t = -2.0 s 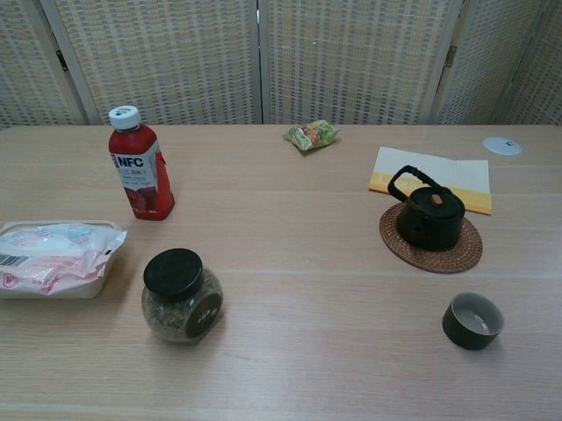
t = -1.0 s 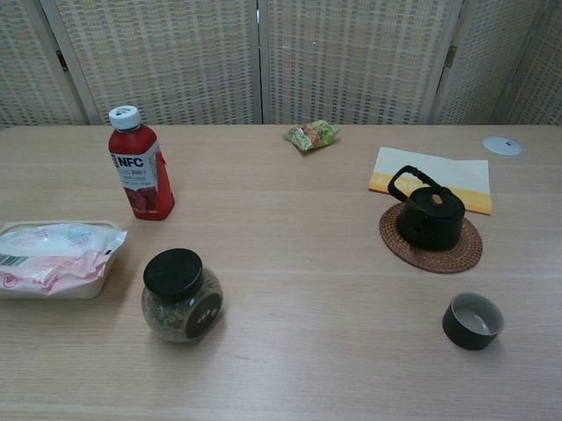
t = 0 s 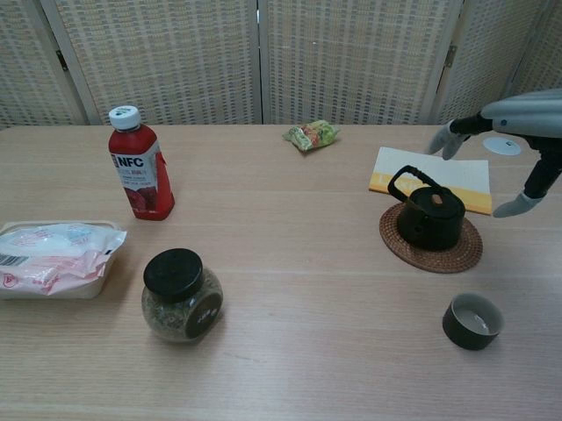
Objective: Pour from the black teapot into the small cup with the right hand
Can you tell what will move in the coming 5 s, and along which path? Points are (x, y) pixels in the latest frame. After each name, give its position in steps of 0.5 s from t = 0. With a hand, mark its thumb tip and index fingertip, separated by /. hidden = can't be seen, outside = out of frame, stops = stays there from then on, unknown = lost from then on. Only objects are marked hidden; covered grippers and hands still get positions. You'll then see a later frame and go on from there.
black teapot: (429, 214) (429, 214) (429, 214) (430, 215) (436, 217) (438, 217) (443, 220) (443, 220) (443, 220) (440, 221) (436, 221)
five-fingered robot hand: (493, 214)/(445, 159) (417, 179)/(395, 165) (385, 176)/(377, 178) (390, 182)/(388, 185) (405, 177)/(406, 183) (436, 174)/(438, 183) (472, 182)/(464, 182) (539, 198)/(515, 172) (531, 228)/(510, 201) (519, 234)/(498, 206) (511, 227)/(487, 196)

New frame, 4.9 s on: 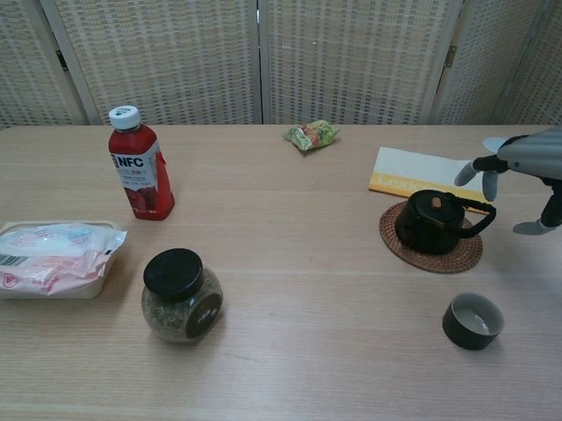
black teapot: (436, 221) (436, 221) (436, 221) (436, 221) (436, 221) (436, 221) (436, 221) (436, 221) (438, 223) (440, 224) (447, 226)
five-fingered robot hand: (513, 230)/(490, 201) (505, 217)/(478, 184) (482, 227)/(451, 207) (481, 236)/(450, 215) (478, 247)/(452, 217) (455, 247)/(457, 222) (456, 251)/(464, 227) (457, 254)/(465, 228) (460, 263)/(469, 233) (467, 274)/(476, 246) (471, 281)/(485, 255)

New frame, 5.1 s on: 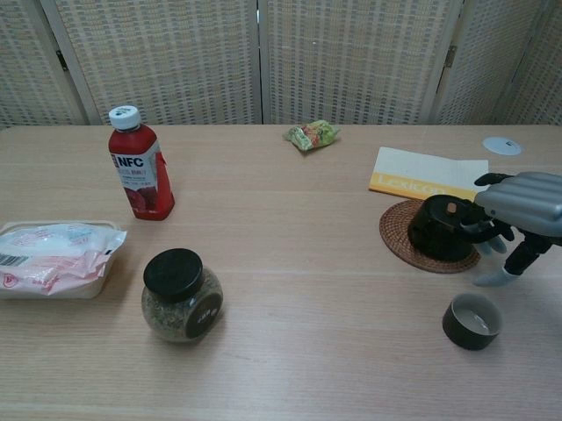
black teapot: (449, 227) (450, 227) (448, 226) (453, 229) (456, 215) (459, 205) (460, 204) (470, 206) (480, 213) (499, 231) (511, 247)
five-fingered robot hand: (472, 282)/(488, 256) (481, 269)/(501, 247) (463, 254)/(490, 224) (449, 238)/(484, 202) (431, 208)/(482, 178) (427, 175)/(480, 164) (434, 162)/(479, 163) (438, 169)/(484, 170) (446, 179)/(494, 178) (463, 202)/(515, 198) (474, 229)/(527, 224)

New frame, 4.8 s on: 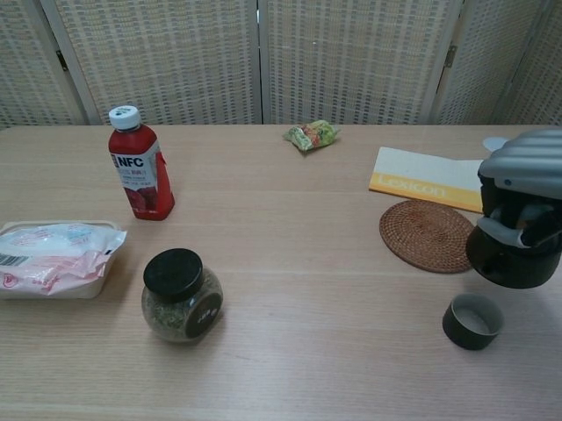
black teapot: (514, 244) (506, 253) (500, 252) (497, 246) (497, 240) (497, 236) (500, 233) (501, 234) (499, 235) (499, 241) (502, 225)
five-fingered robot hand: (478, 221)/(531, 216) (468, 242)/(520, 235) (462, 247)/(512, 240) (460, 247)/(509, 240) (462, 248)/(509, 241) (464, 249)/(509, 241) (466, 247)/(512, 239) (467, 249)/(513, 241) (465, 248)/(512, 241) (462, 242)/(511, 235) (466, 201)/(518, 195)

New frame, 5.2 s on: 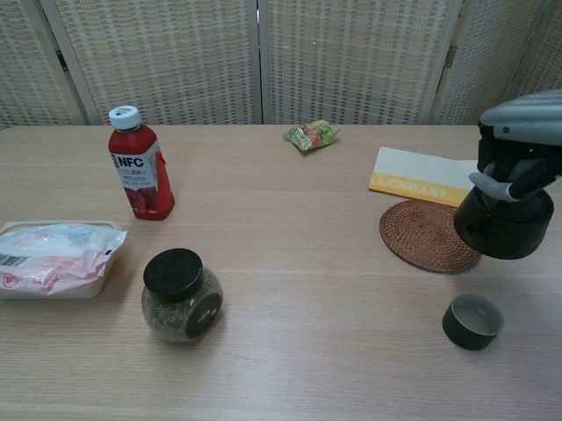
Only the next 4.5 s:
black teapot: (504, 213) (500, 195) (465, 209) (448, 212) (441, 214) (439, 216) (439, 215) (433, 216) stops
five-fingered robot hand: (470, 176)/(523, 171) (466, 160)/(514, 156) (435, 181)/(475, 173) (435, 206)/(469, 177) (429, 213)/(462, 179) (429, 218)/(462, 182) (435, 220)/(451, 201) (436, 214)/(423, 178) (473, 187)/(431, 118) outside

